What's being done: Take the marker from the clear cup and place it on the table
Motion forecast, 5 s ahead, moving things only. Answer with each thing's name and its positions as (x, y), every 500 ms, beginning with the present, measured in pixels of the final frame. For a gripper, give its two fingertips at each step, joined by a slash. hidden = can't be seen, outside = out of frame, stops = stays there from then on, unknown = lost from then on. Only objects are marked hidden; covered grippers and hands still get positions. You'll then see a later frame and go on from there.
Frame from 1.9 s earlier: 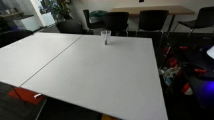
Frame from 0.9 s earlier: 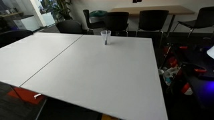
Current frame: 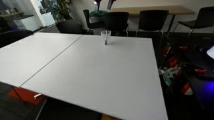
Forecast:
gripper: (108, 9)/(97, 10) (105, 10)/(92, 11) (106, 10)/(93, 10) (111, 11)/(97, 9) (113, 18)/(101, 15) (112, 20)/(102, 16) (111, 19)/(100, 15) (112, 19)/(102, 15) (113, 20)/(105, 14) (112, 23)/(105, 17) (112, 25)/(105, 20)

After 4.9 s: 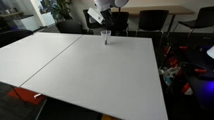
gripper: (112, 24)/(105, 19) (112, 26)/(106, 23) (113, 26)/(107, 24) (113, 28)/(107, 26) (108, 30)/(105, 28) (107, 29)/(103, 27) (106, 30)/(103, 28) (107, 32)/(104, 30) (108, 33)/(104, 32) stops

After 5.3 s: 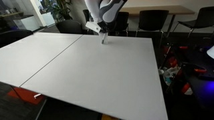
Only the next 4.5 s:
black and white marker: (104, 36) (104, 34) (106, 27) (109, 21) (102, 26) (97, 35) (101, 43) (109, 46) (113, 53) (120, 55)
gripper: (106, 33)/(104, 33) (105, 31)/(104, 30) (108, 24)/(107, 24) (110, 14)/(109, 14) (105, 17)/(103, 16) (98, 29)/(96, 28) (103, 39)/(101, 38) (111, 42)/(108, 41) (113, 44)/(110, 45) (114, 46)/(106, 48)

